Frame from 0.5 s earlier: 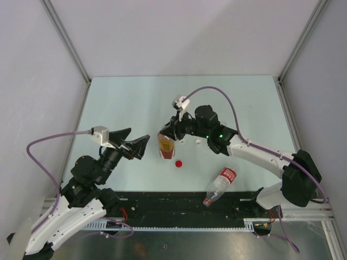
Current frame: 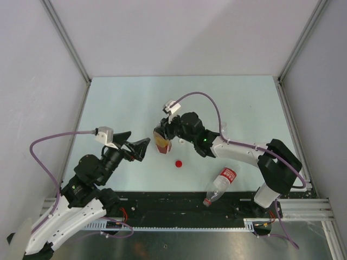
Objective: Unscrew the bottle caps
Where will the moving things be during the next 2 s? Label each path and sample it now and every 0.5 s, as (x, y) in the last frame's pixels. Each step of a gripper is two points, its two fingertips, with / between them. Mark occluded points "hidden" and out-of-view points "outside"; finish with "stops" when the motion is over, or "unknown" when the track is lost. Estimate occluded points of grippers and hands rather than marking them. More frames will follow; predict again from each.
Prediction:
robot's left gripper: (132, 132)/(149, 137) (134, 133)/(151, 138) (137, 134)/(155, 140) (141, 138)/(158, 142) (127, 139)/(142, 136)
robot's right gripper: (155, 128)/(159, 125) (151, 132)/(164, 120) (151, 128)/(165, 114) (186, 103)/(201, 98) (239, 101)/(255, 106)

